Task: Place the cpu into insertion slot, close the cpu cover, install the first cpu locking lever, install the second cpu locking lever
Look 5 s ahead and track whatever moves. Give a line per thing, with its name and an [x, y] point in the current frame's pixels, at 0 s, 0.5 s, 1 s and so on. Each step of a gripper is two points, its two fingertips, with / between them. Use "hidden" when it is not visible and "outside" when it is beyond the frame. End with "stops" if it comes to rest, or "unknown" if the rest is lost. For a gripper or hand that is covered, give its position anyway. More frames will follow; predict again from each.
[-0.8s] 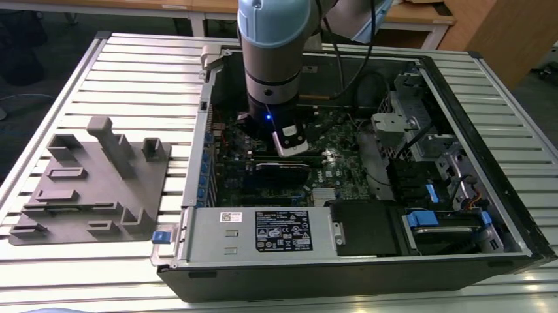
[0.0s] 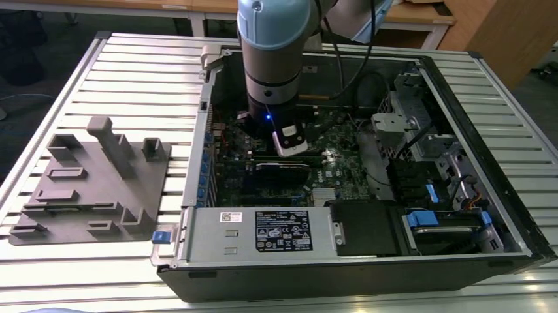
gripper: [272, 147]/[272, 147] [272, 147]/[271, 147] [271, 146]/[271, 146] [269, 147]/[269, 147] [269, 147]/[268, 147] [269, 143]/[269, 143] [272, 141]/[271, 141] [281, 139]/[280, 139] [288, 138]/[288, 138] [292, 134]/[291, 134] [292, 131]/[291, 131]

